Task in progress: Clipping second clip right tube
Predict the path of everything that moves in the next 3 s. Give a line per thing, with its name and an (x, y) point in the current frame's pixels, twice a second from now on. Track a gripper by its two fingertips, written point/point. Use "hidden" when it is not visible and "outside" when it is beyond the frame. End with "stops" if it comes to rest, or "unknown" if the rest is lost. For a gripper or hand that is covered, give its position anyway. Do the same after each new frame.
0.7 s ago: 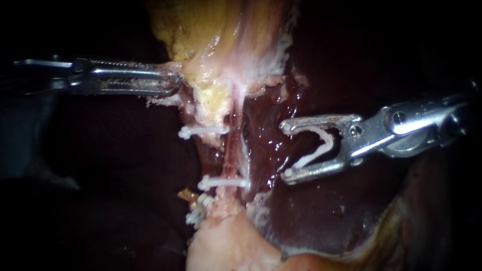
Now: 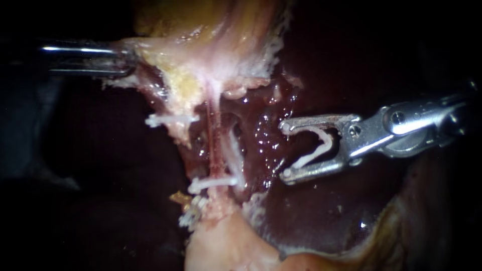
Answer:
white plastic surgical clip: (309, 148) (284, 152) (247, 163) (210, 174) (202, 192) (196, 205) (194, 203)
right gripper: (282, 126)/(283, 177) (260, 132)/(256, 181) (224, 145)/(218, 190) (188, 157)/(181, 198) (177, 178)/(173, 219) (168, 194)/(168, 228) (166, 199)/(165, 218)

